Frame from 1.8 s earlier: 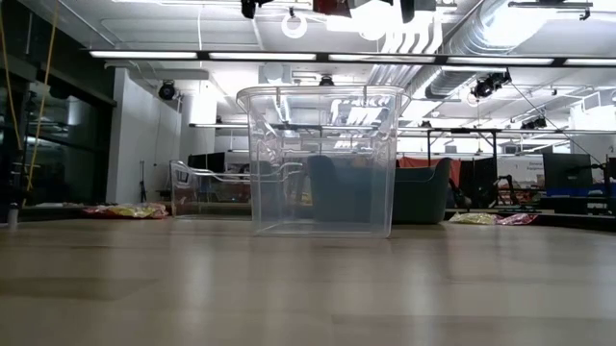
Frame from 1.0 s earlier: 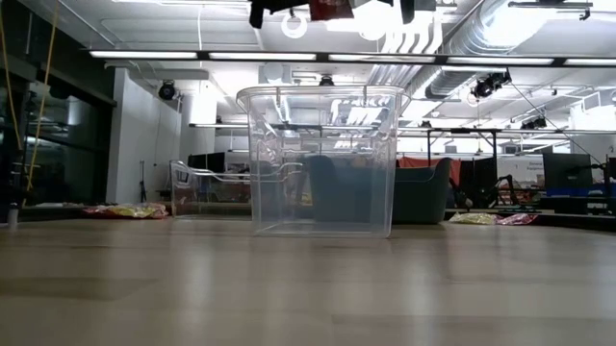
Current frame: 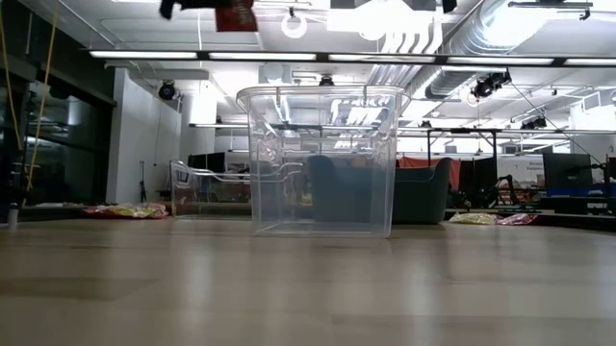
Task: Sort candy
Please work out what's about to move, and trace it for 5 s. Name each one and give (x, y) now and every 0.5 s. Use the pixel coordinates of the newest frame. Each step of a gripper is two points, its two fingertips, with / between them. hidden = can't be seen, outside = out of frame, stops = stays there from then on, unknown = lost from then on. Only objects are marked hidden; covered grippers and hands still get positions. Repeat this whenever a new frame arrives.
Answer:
red candy packet: (236, 12) (232, 79) (227, 158) (213, 207) (207, 213) stops
robot's left gripper: (229, 5)/(229, 5) (223, 60)/(223, 60) (226, 145)/(227, 145) (224, 146)/(235, 141) (231, 32)/(235, 11) outside outside outside outside outside outside
robot's right gripper: outside outside outside outside outside outside outside (444, 103)/(459, 107) (498, 180)/(517, 184) (525, 204)/(544, 211) (516, 216)/(534, 224)

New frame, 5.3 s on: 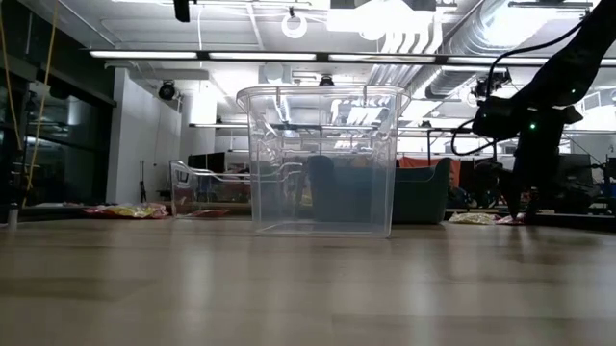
red candy packet: (513, 219) (510, 199) (485, 113) (445, 31) hidden hidden hidden hidden hidden (267, 11) (227, 71)
robot's left gripper: outside outside outside outside outside outside outside outside outside outside (222, 67)/(222, 67)
robot's right gripper: (519, 221)/(528, 224) (518, 207)/(518, 207) (506, 112)/(506, 112) outside outside outside outside outside outside outside outside

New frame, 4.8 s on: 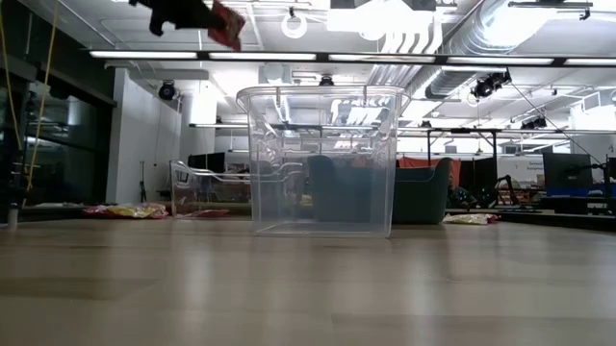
red candy packet: (225, 25) (228, 127) (225, 176) (226, 198) (226, 211) stops
robot's left gripper: (222, 27)/(222, 27) (226, 137)/(226, 137) (224, 167)/(226, 166) (222, 130)/(233, 124) (245, 32)/(250, 13) outside outside stops
robot's right gripper: outside outside/(382, 2) (371, 9)/(388, 20) (371, 9)/(388, 20) outside/(377, 13) outside outside outside outside/(460, 23) outside outside

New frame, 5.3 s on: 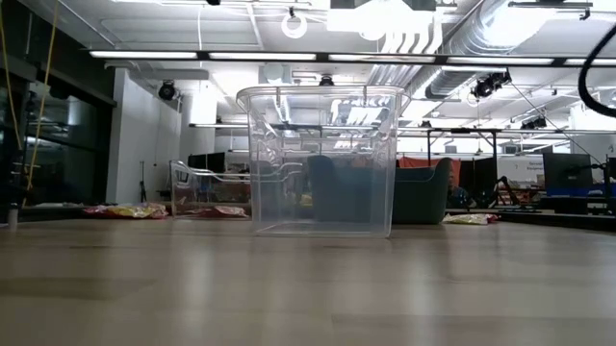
robot's left gripper: outside outside outside outside outside outside outside outside outside outside (257, 13)/(257, 13)

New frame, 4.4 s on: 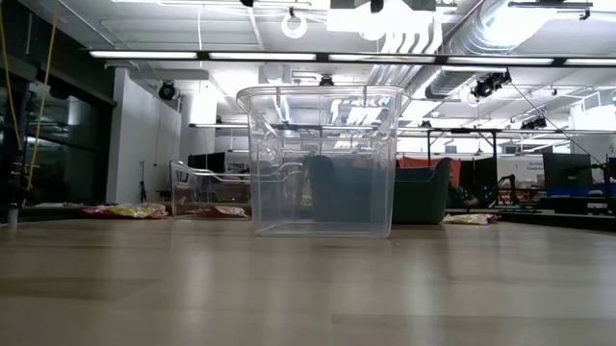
red candy packet: hidden hidden (230, 130) (231, 162) (242, 211) stops
robot's left gripper: outside outside (236, 133)/(237, 133) (237, 162)/(244, 160) (237, 110)/(250, 99) outside outside outside outside stops
robot's right gripper: outside outside outside/(381, 4) outside/(379, 16) outside/(379, 16) outside/(373, 2) outside outside (524, 51)/(535, 85) outside outside

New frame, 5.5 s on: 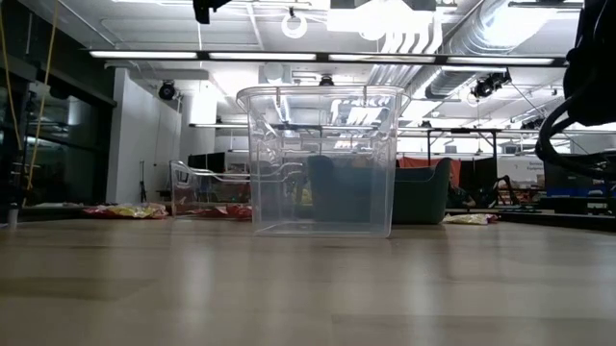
red candy packet: hidden hidden (554, 80) (413, 35) (336, 18) (289, 6) (284, 2) (245, 2) (221, 34) (222, 115) (217, 177)
robot's left gripper: outside outside outside outside outside outside outside outside (218, 33)/(218, 33) (223, 126)/(223, 126) (218, 144)/(229, 142)
robot's right gripper: outside outside (526, 72)/(526, 72) outside outside outside outside outside outside outside/(371, 0) outside/(374, 11)

